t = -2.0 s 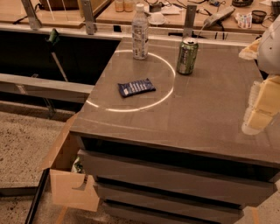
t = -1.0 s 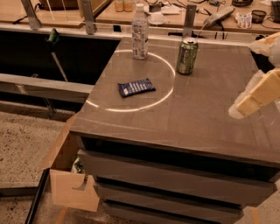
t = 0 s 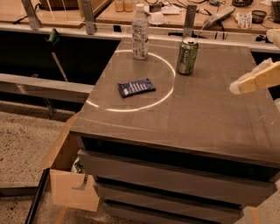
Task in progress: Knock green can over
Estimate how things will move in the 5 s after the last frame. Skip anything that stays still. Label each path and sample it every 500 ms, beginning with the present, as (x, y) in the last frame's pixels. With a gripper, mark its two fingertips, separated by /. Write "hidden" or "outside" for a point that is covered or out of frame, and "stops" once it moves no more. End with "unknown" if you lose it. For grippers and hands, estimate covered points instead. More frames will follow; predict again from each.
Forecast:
green soda can: (187, 56) (187, 56) (187, 56) (187, 56) (187, 56) (187, 56) (188, 56) (187, 52) (185, 48) (182, 47) (176, 45)
robot gripper with yellow fingers: (231, 88)/(267, 34) (225, 87)/(263, 39) (214, 82)/(254, 50) (199, 82)/(233, 52) (189, 79)/(222, 52) (185, 74)/(216, 49) (175, 67)/(196, 49) (175, 62)/(190, 44) (175, 57)/(184, 40) (172, 58)/(180, 39) (168, 59)/(173, 36)

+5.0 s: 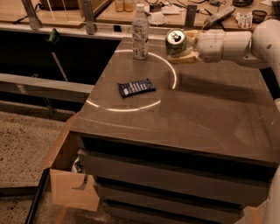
green soda can: (176, 45) (175, 46) (177, 52) (177, 58) (172, 61) (178, 69) (184, 75) (185, 77) (187, 80) stops
robot gripper with yellow fingers: (168, 59)/(173, 36) (173, 62)/(170, 35) (178, 67)/(168, 42) (181, 71)/(166, 49) (180, 73)/(160, 55) (187, 80)/(166, 62) (192, 87)/(171, 69) (193, 88)/(172, 71) (194, 90)/(173, 73) (202, 87)/(176, 58) (210, 84)/(178, 43)

